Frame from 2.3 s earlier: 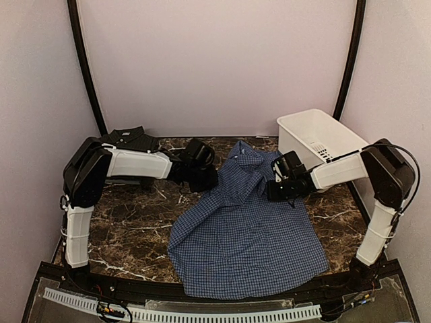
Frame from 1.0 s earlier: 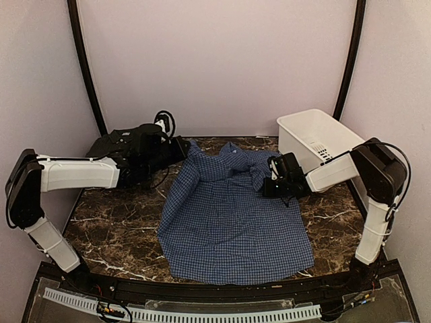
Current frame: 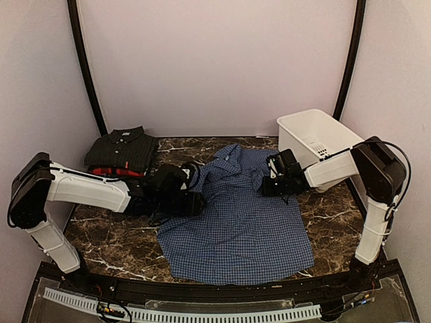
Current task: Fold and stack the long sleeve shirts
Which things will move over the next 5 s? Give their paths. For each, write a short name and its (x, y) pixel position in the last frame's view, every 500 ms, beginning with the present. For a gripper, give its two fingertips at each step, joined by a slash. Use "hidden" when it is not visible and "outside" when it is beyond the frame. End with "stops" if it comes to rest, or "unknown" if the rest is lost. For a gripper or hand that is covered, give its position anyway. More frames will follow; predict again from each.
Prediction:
blue checked long sleeve shirt: (236, 222) (232, 221) (232, 221) (232, 221) (232, 222) (226, 216) (219, 210) (217, 210) (217, 213) stops
robot's left gripper: (191, 201)/(206, 203) (145, 195)/(161, 188) (134, 211)/(150, 204) (146, 190)/(161, 186) (155, 186)/(155, 186) (133, 117)/(134, 117) (107, 89)/(107, 89) (85, 100)/(86, 99) (77, 123)/(78, 123) (85, 145)/(102, 139) (165, 139)/(183, 141)
robot's right gripper: (264, 190)/(265, 190) (264, 190)/(264, 190) (263, 191)/(263, 191) (267, 194)/(267, 194) (267, 191)/(267, 191) (266, 192)/(266, 192) (267, 191)/(268, 191) (267, 192)/(268, 191) (265, 196)/(265, 196) stops

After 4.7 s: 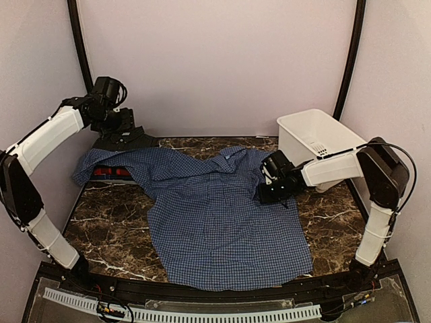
robot's left gripper: (114, 130)/(133, 125) (190, 151)/(207, 155) (200, 156)/(215, 164) (202, 163)/(214, 170) (200, 161)/(212, 172) (202, 167)/(206, 171) (196, 159)/(196, 160) (172, 134)/(172, 134) (167, 143)/(183, 148) (177, 155)/(194, 156) (162, 176)/(180, 174)
robot's right gripper: (262, 198)/(263, 198) (263, 200)/(264, 200) (265, 203)/(266, 203) (265, 203)/(266, 203) (265, 203)/(265, 203) (265, 203)/(265, 203) (265, 203)/(265, 203) (265, 203)/(265, 203) (274, 199)/(274, 199) (259, 167)/(259, 167) (269, 170)/(269, 170)

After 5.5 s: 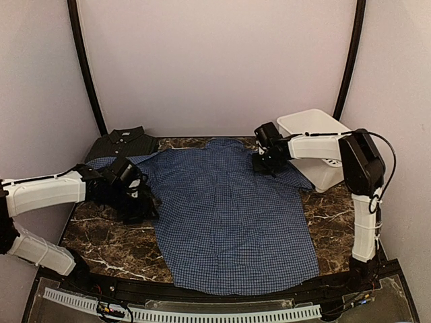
blue checked long sleeve shirt: (221, 215) (221, 215) (224, 214) (232, 211) (237, 209) (236, 208) (236, 207) (237, 207) (237, 207) (233, 208) (217, 216)
robot's left gripper: (144, 222)/(159, 218) (152, 248)/(165, 246) (165, 232)/(166, 232) (201, 205)/(204, 205) (213, 200)/(228, 201) (193, 216)/(203, 216) (190, 234)/(200, 233) (201, 233)/(212, 233) (203, 232)/(207, 232) (183, 235)/(183, 235) (128, 268)/(129, 268)
robot's right gripper: (260, 167)/(260, 167) (259, 187)/(260, 187) (261, 197)/(261, 197) stops

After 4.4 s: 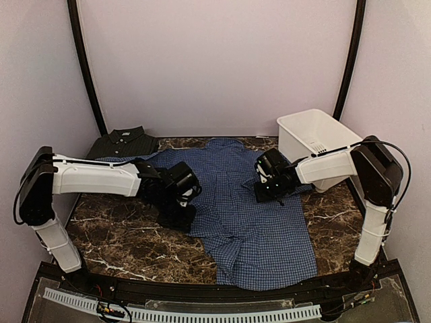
blue checked long sleeve shirt: (235, 207) (217, 215) (215, 216) stops
robot's left gripper: (189, 232)/(189, 232) (132, 267)/(132, 267) (120, 264)/(134, 267) (161, 206)/(180, 204) (202, 166)/(220, 160) (219, 170)/(233, 159) (218, 177)/(228, 168) (213, 189)/(225, 179) (218, 190)/(223, 185) (218, 177)/(219, 177) (208, 150)/(208, 150)
robot's right gripper: (260, 196)/(260, 196) (259, 196)/(259, 196) (259, 196)/(260, 195) (258, 185)/(258, 185) (246, 174)/(246, 174) (236, 176)/(236, 176) (227, 181)/(227, 181) (224, 184)/(224, 184) (222, 190)/(222, 190) (231, 187)/(242, 185) (275, 207)/(289, 207)

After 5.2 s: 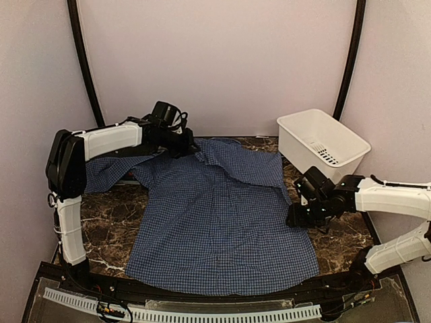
blue checked long sleeve shirt: (211, 217) (209, 217) (207, 215) (204, 211) (203, 210) (203, 210) (203, 210) (200, 208) (196, 205) (193, 205) (192, 205)
robot's left gripper: (199, 151)/(199, 150) (189, 164)/(190, 164) (183, 176)/(184, 175) (177, 171)/(177, 171) (178, 169)/(178, 169) (179, 164)/(180, 164) (180, 159)/(181, 159) (183, 140)/(183, 140) (179, 115)/(180, 114) (169, 119)/(169, 119) (165, 120)/(166, 119)
robot's right gripper: (287, 221)/(301, 222) (289, 229)/(304, 230) (281, 223)/(294, 224) (278, 211)/(291, 211) (282, 221)/(295, 220) (289, 251)/(300, 248) (290, 258)/(299, 254) (284, 252)/(285, 252) (252, 247)/(252, 247) (242, 251)/(242, 251) (241, 251)/(241, 251)

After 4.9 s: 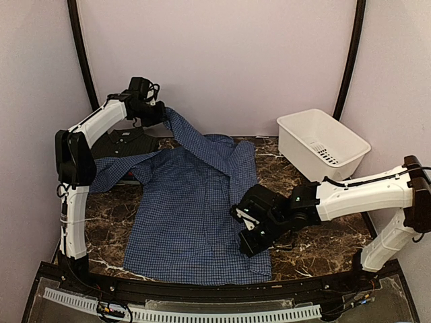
robot's left gripper: (166, 120)/(167, 119) (163, 120)/(164, 120) (158, 109)/(159, 109) (158, 112)/(159, 112) (158, 113)/(158, 112) (162, 123)/(163, 123) (183, 134)/(184, 134) (208, 156)/(209, 156) (222, 189)/(223, 189) (231, 204)/(232, 204) (235, 210)/(237, 212)
robot's right gripper: (241, 251)/(241, 251) (234, 250)/(234, 250) (231, 252)/(231, 251) (229, 253)/(229, 253) (223, 252)/(223, 252) (215, 245)/(227, 240) (246, 175)/(259, 176) (255, 166)/(268, 168) (255, 169)/(268, 170) (256, 173)/(269, 174) (256, 175)/(269, 176)

